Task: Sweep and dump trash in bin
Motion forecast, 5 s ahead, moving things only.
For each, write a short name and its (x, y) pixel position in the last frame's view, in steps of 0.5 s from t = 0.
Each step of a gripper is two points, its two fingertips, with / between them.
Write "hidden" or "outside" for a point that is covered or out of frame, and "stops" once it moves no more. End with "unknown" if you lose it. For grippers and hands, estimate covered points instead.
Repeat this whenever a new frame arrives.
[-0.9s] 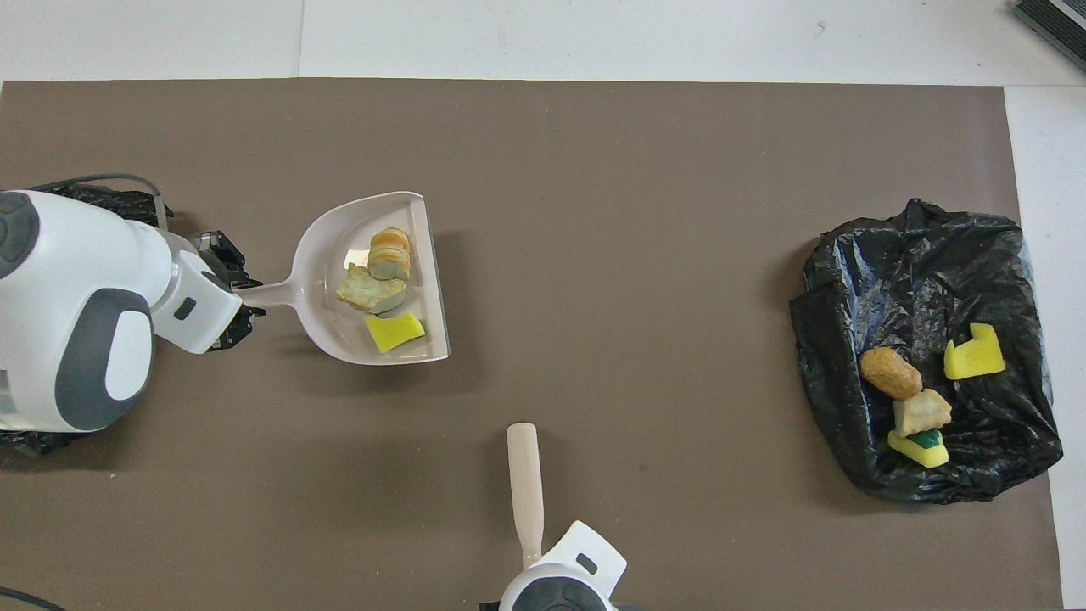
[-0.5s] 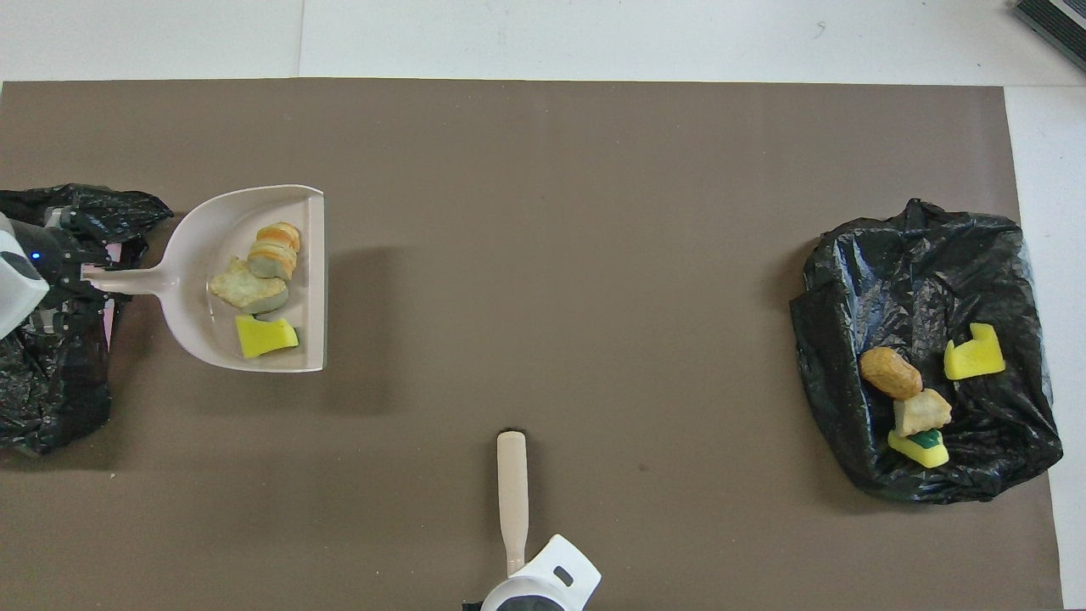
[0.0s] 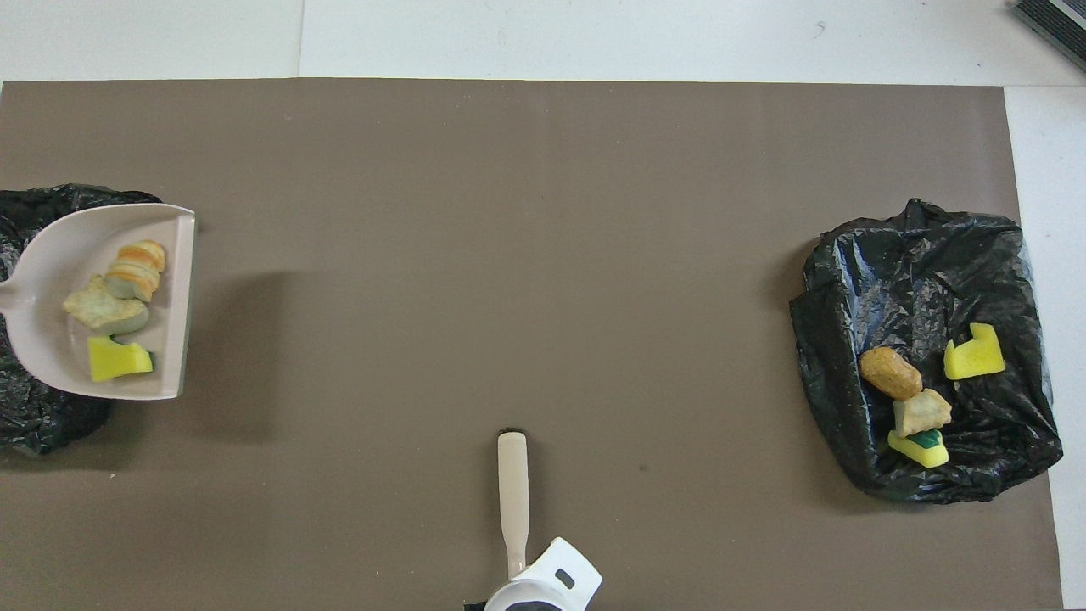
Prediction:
pale pink dustpan: (76, 300) (1, 300) (0, 292) hidden hidden hidden (68, 301) (169, 286) (312, 257) (382, 246) (448, 254)
striped croissant piece: (136, 270) (14, 268) hidden (34, 260) (45, 260) (47, 260) hidden hidden hidden (47, 260) (47, 260)
pale bread chunk: (105, 307) (2, 311) hidden (0, 305) (20, 342) (17, 365) (17, 365) (17, 365) hidden hidden (17, 365)
yellow sponge piece: (119, 358) (2, 360) hidden hidden (0, 363) hidden hidden hidden hidden hidden hidden
robot's left gripper: outside outside outside outside outside outside outside (143, 360)/(120, 341) (282, 343)/(256, 333) (400, 332)/(375, 328) (470, 328)/(448, 327)
robot's right gripper: (528, 604)/(508, 606) (537, 592)/(503, 594) (565, 517)/(506, 513) (665, 414)/(590, 400) (849, 322)/(762, 312) (953, 317)/(851, 307) (990, 283)/(886, 275) (989, 279)/(885, 271) (990, 278)/(886, 270) (984, 244)/(880, 236) (1003, 255)/(898, 250)

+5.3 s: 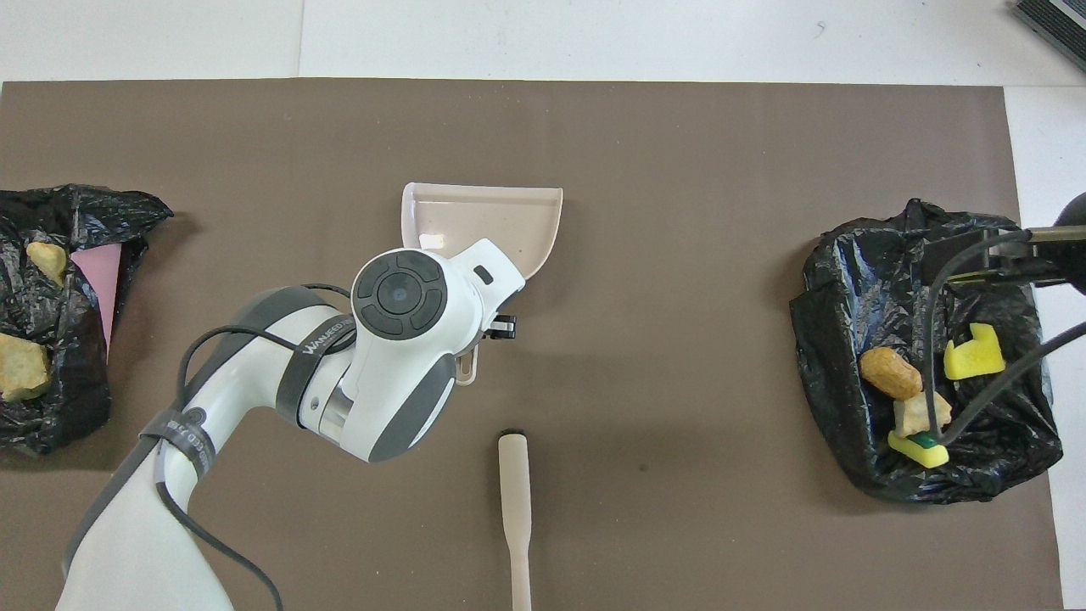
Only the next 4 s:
robot's left gripper: (482, 327)/(460, 326) (509, 335)/(477, 334) (486, 324)/(420, 326) (337, 264)/(266, 274) (208, 253)/(133, 259) (163, 249)/(80, 248) (141, 285)/(51, 281) (135, 309)/(43, 304) (113, 317)/(17, 312)
robot's right gripper: (1036, 273)/(929, 271) (1023, 297)/(916, 298) (1035, 298)/(930, 300) stops

